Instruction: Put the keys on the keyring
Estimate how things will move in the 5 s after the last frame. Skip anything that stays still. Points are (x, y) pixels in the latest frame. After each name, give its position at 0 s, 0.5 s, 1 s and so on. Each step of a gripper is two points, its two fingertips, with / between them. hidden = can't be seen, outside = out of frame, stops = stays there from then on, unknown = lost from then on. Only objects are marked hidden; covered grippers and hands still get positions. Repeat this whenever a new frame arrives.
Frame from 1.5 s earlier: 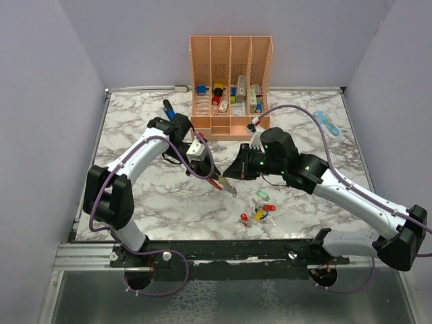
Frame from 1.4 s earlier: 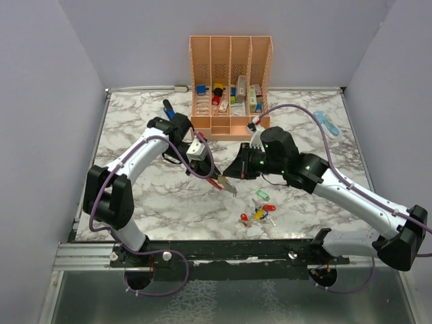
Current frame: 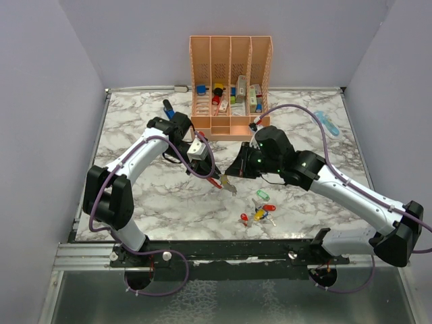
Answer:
robot's right gripper: (226, 173)/(227, 173) (223, 173)/(224, 173) (221, 174)/(222, 174) (222, 175)/(223, 175) (222, 174)/(222, 175) (220, 174)/(221, 174) (218, 173)/(219, 173) (216, 171)/(217, 171) (214, 168)/(216, 169) (219, 165)/(221, 165) (238, 172)/(241, 170)

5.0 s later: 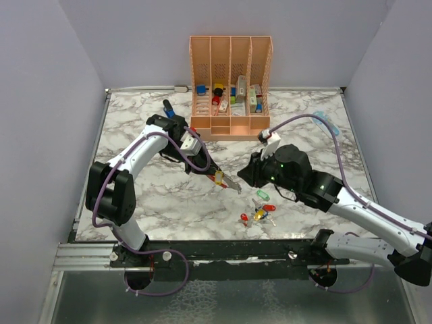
key with yellow tag: (219, 177) (219, 177) (219, 177) (219, 177) (218, 177) (217, 177) (216, 178) (221, 175) (227, 173) (226, 176) (226, 176)
robot's left gripper: (221, 172)/(220, 174) (222, 172)/(221, 174) (222, 172)/(221, 175) (222, 172)/(221, 175) (222, 172)/(221, 174) (222, 172)/(221, 174) (222, 172)/(221, 174) (224, 169)/(220, 178) (227, 158)/(217, 182) (231, 160)/(219, 183) (230, 154)/(225, 176)
robot's right gripper: (238, 172)/(241, 170) (237, 166)/(241, 162) (228, 170)/(231, 165) (225, 174)/(227, 168) (220, 173)/(222, 168) (218, 172)/(219, 170) (219, 172)/(219, 171) (223, 170)/(224, 169) (233, 174)/(233, 173) (227, 172)/(228, 172) (225, 171)/(226, 171)

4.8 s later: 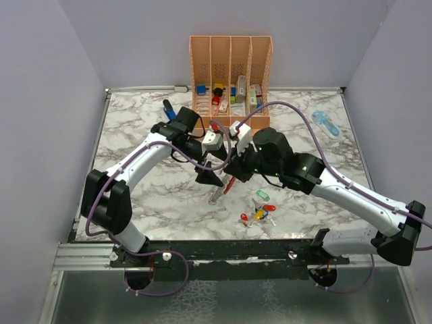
metal keyring holder with red handle: (222, 188) (224, 186) (226, 186) (223, 196) (219, 205) (220, 201) (222, 201) (224, 201) (223, 200) (222, 197) (224, 194)
key with yellow tag: (225, 177) (228, 175) (229, 176) (226, 184) (223, 192) (224, 188) (226, 188) (227, 187) (227, 187) (227, 185) (229, 183)
robot's left gripper: (231, 163)/(224, 185) (229, 153)/(227, 170) (228, 160)/(227, 165) (232, 161)/(221, 186) (232, 172)/(222, 190) (229, 180)/(223, 189) (228, 184)/(226, 187) (229, 183)/(228, 186) (230, 182)/(228, 185) (230, 183)/(228, 186) (233, 180)/(225, 193)
robot's right gripper: (224, 170)/(225, 169) (227, 172)/(228, 171) (229, 173)/(230, 172) (229, 180)/(230, 179) (224, 191)/(224, 190) (225, 187)/(226, 186) (225, 185)/(226, 185) (229, 181)/(229, 180) (230, 178)/(231, 177) (230, 178)/(230, 177) (230, 172)/(230, 171)

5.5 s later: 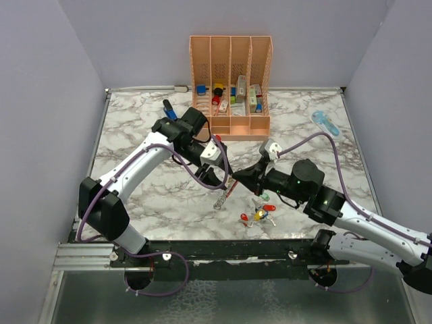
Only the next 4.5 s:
metal keyring holder with red handle: (226, 192) (230, 183) (232, 178) (231, 171) (232, 170) (233, 173) (229, 181) (226, 187) stops
key with yellow tag: (231, 181) (234, 172) (237, 165) hidden hidden (242, 162) (236, 169) (231, 174) stops
robot's left gripper: (234, 177)/(227, 189) (238, 167)/(233, 179) (239, 157)/(237, 168) (239, 155)/(238, 167) (237, 155)/(235, 166) (235, 147)/(231, 164) (233, 154)/(228, 171) (232, 163)/(228, 174) (232, 164)/(230, 171) (233, 169)/(232, 171)
robot's right gripper: (233, 174)/(234, 173) (235, 164)/(236, 163) (240, 157)/(241, 156) (238, 149)/(239, 148) (242, 151)/(243, 150) (246, 155)/(247, 154) (235, 168)/(236, 167) stops

